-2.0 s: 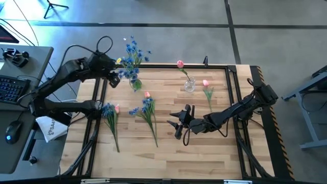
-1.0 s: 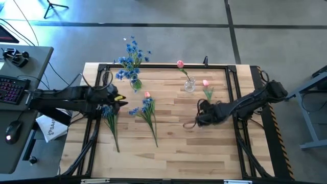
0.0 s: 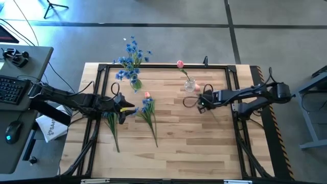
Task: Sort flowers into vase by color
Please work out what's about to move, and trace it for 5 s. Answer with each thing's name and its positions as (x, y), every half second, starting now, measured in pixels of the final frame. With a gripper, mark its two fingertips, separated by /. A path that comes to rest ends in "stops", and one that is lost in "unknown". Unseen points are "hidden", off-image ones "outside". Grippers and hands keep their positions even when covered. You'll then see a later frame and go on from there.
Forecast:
pink tulip: (205, 101) (194, 115) (199, 93) (204, 70) (203, 64) (201, 68) stops
robot's left gripper: (135, 106)/(136, 111) (135, 106)/(136, 111) (136, 105)/(137, 110) (136, 105)/(137, 110) (136, 105)/(137, 110) (136, 105)/(137, 110) (136, 104)/(137, 110) (136, 105)/(137, 110) (134, 112)/(135, 116) (125, 113)/(127, 116) (123, 116)/(126, 118)
robot's right gripper: (208, 106)/(208, 106) (199, 122)/(199, 122) (195, 99)/(195, 99) (203, 66)/(203, 66) (198, 66)/(198, 66) (194, 78)/(197, 76) (200, 87)/(204, 83) (188, 104)/(191, 101) (170, 114)/(173, 110) (167, 102)/(170, 98) (165, 94)/(168, 90)

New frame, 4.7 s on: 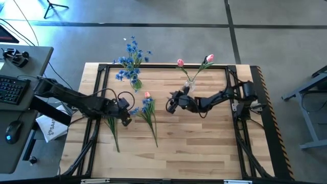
pink tulip: (117, 125) (117, 125) (117, 125) (118, 125) (125, 123) (132, 122) (138, 120) (144, 118) (149, 117) (155, 114) (172, 104)
robot's left gripper: (127, 111)/(129, 114) (121, 117)/(124, 120) (116, 125)/(120, 126) (114, 120)/(119, 121) (123, 122)/(125, 123) (134, 118)/(134, 118) (135, 112)/(135, 112) (144, 115)/(144, 115) (150, 114)/(151, 115) stops
robot's right gripper: (167, 97)/(169, 94) (164, 96)/(167, 91) (165, 99)/(167, 95) (165, 100)/(168, 96) (165, 100)/(167, 96) (166, 101)/(168, 97) (168, 101)/(170, 96) (159, 115)/(159, 110) (159, 117)/(158, 109) (151, 118)/(151, 115) (164, 103)/(164, 102)

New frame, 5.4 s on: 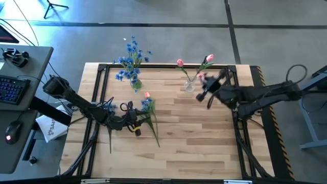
pink tulip: (201, 83) (197, 73) (196, 78) (197, 79) stops
blue flower sprig: (108, 121) (108, 121) (108, 121) (108, 121) (108, 121) (108, 121) (108, 121) (114, 118) (122, 112) (130, 109) (137, 114)
robot's left gripper: (149, 113)/(150, 117) (149, 113)/(150, 117) (149, 113)/(150, 118) (149, 113)/(150, 118) (149, 114)/(150, 118) (147, 118)/(148, 122) (116, 137)/(118, 139) (109, 127)/(113, 129) (113, 124)/(114, 125) (130, 112)/(130, 112) (135, 108)/(135, 109)
robot's right gripper: (198, 75)/(198, 75) (198, 69)/(198, 68) (196, 76)/(200, 71) (199, 86)/(204, 80) (206, 92)/(212, 86) (192, 111)/(195, 105) (181, 107)/(183, 99) (178, 109)/(181, 101) (178, 109)/(180, 102) (176, 115)/(176, 107) (169, 114)/(169, 105)

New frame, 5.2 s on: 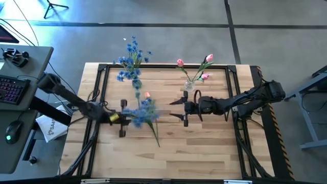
blue flower sprig: (139, 116) (136, 83) (131, 67) (131, 66) (130, 64) (128, 66) (126, 69) (125, 70) stops
pink tulip: (152, 111) (152, 111) (152, 111) (152, 111) (152, 111) (152, 111) (152, 111) (152, 111) (152, 111) (158, 110) (169, 107)
robot's left gripper: (141, 118)/(141, 118) (139, 80)/(139, 80) (136, 69)/(136, 69) (136, 70)/(137, 70) (133, 68)/(136, 71) (127, 71)/(130, 74) (124, 79)/(128, 83) (122, 100)/(124, 103) (131, 117)/(132, 120) (140, 110)/(142, 113) (141, 112)/(143, 115)
robot's right gripper: (169, 114)/(169, 105) (170, 111)/(170, 102) (170, 112)/(171, 103) (170, 112)/(171, 103) (170, 112)/(171, 103) (170, 112)/(171, 103) (170, 111)/(171, 103) (170, 111)/(172, 103) (158, 117)/(161, 110) (155, 114)/(156, 111) (173, 108)/(173, 108)

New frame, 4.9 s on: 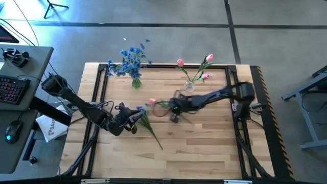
pink tulip: (168, 108) (176, 111) (178, 117) (173, 121) (168, 123) (164, 123) (165, 121) (167, 118) (176, 107) (190, 91) (200, 77)
robot's left gripper: (141, 111)/(142, 115) (149, 116)/(150, 120) (168, 116)/(168, 121) (170, 114)/(171, 120) (170, 117)/(170, 122) (171, 121)/(170, 124) (169, 114)/(169, 114) (169, 112)/(169, 112) (169, 110)/(169, 110) (166, 105)/(167, 109) (162, 102)/(164, 107)
robot's right gripper: (170, 109)/(170, 109) (181, 110)/(181, 110) (172, 119)/(172, 119) (171, 121)/(171, 121) (170, 121)/(170, 121) (168, 120)/(168, 120) (167, 115)/(166, 111) (170, 115)/(170, 109) (165, 114)/(165, 110) (171, 100)/(171, 100) (200, 70)/(200, 70)

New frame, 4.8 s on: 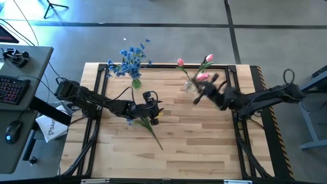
pink tulip: (198, 82) (201, 74) (197, 76) (191, 77) (182, 71) (181, 74) stops
blue flower sprig: (145, 122) (145, 122) (145, 122) (145, 122) (145, 122) (145, 122) (145, 119) (149, 106) (144, 97) (135, 104) (138, 113)
robot's left gripper: (162, 102)/(164, 108) (162, 102)/(164, 108) (152, 105)/(154, 111) (139, 127)/(141, 129) (150, 134)/(152, 135) (148, 129)/(154, 130) (144, 125)/(148, 125) (148, 117)/(148, 117) (144, 96)/(144, 96) (131, 93)/(131, 93) (142, 117)/(142, 117)
robot's right gripper: (190, 81)/(190, 81) (198, 68)/(198, 68) (191, 73)/(195, 69) (194, 77)/(199, 70) (207, 87)/(210, 79) (203, 110)/(203, 104) (205, 113)/(205, 107) (204, 120)/(203, 114) (200, 121)/(199, 116) (200, 120)/(199, 115) (199, 114)/(199, 109)

